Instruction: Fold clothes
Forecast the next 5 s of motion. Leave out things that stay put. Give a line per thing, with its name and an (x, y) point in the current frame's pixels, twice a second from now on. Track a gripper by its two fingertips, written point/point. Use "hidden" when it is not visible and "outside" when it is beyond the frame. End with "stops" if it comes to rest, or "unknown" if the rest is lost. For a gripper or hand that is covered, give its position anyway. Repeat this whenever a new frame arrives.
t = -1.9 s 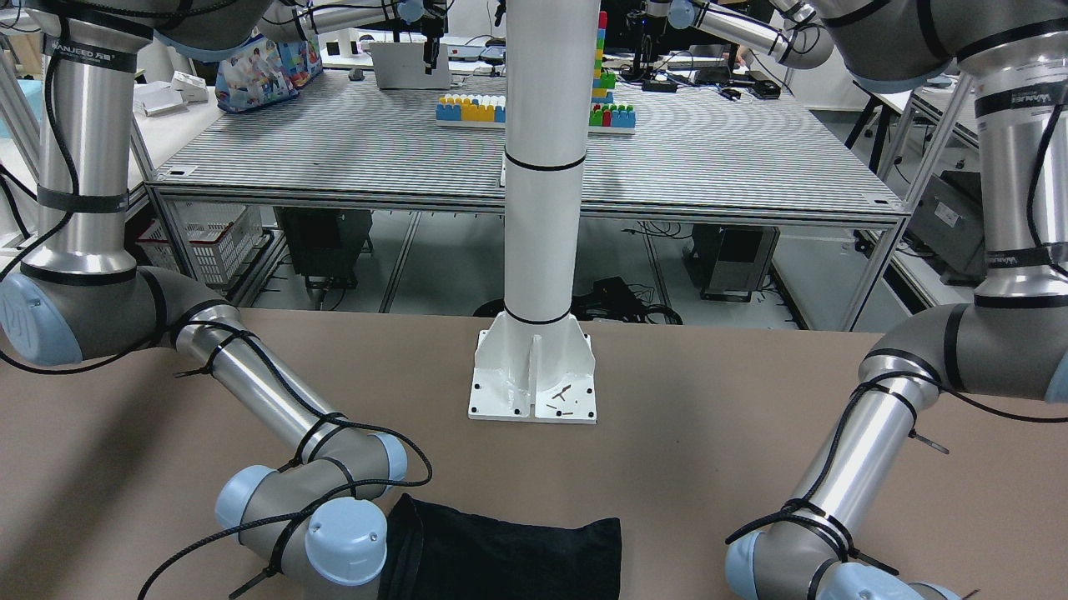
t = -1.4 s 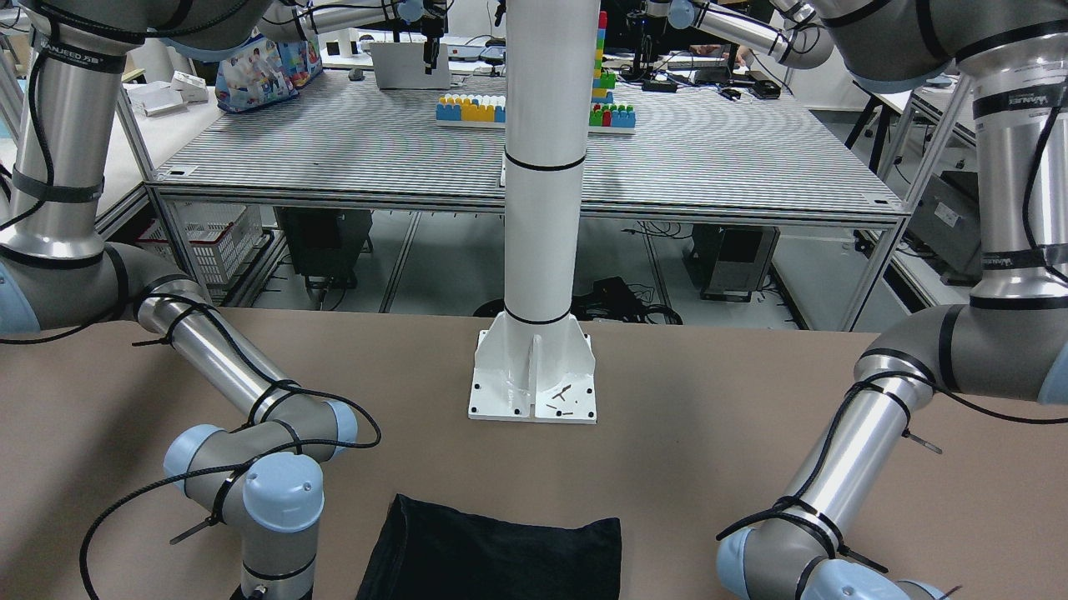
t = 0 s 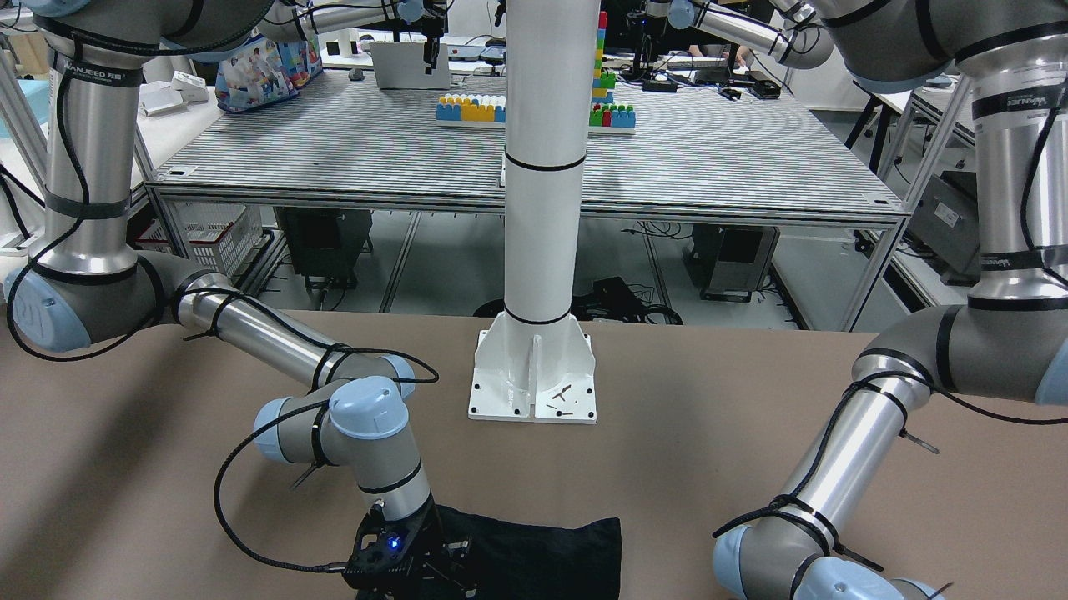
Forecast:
black garment: (496, 558) (494, 558) (492, 558) (491, 558) (491, 558) (491, 559) (492, 559) (496, 560) (507, 558) (517, 557) (521, 557)
left gripper: (471, 592)/(427, 598) (450, 582)/(406, 595) (429, 573)/(384, 591) (412, 561)/(367, 583) (419, 533)/(378, 548) (429, 515)/(395, 524) (446, 530)/(427, 535) (459, 537)/(451, 539) (466, 529)/(457, 532) (472, 521)/(464, 524) (475, 517)/(467, 521)

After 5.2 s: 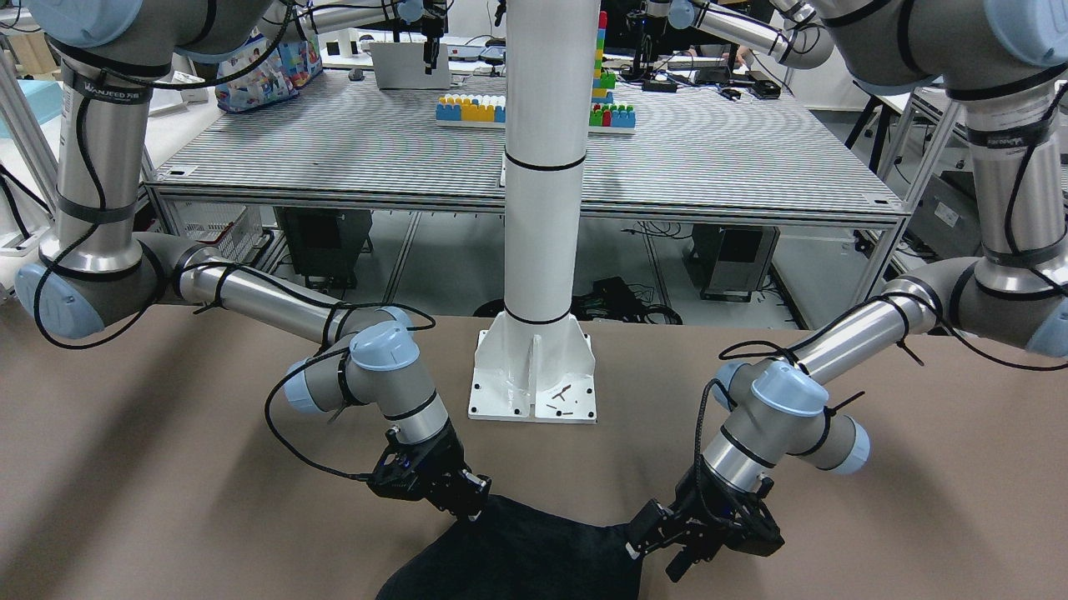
black garment: (521, 557) (521, 557) (521, 557) (520, 557) (517, 557) (510, 546) (501, 535) (494, 528) (494, 558) (493, 584) (488, 585)
left gripper: (476, 517)/(467, 520) (476, 517)/(467, 520) (476, 517)/(467, 520) (476, 517)/(467, 520) (476, 517)/(467, 520) (465, 499)/(456, 503) (453, 480)/(445, 485) (441, 469)/(433, 474) (427, 532)/(419, 538) (416, 584)/(406, 591) (422, 591)/(397, 595)
right gripper: (632, 553)/(673, 577) (626, 545)/(666, 566) (620, 537)/(659, 555) (615, 529)/(645, 542) (614, 520)/(622, 524) (610, 503)/(617, 507) (606, 485)/(613, 490) (603, 474)/(609, 480) (603, 536)/(610, 542) (604, 587)/(611, 593) outside

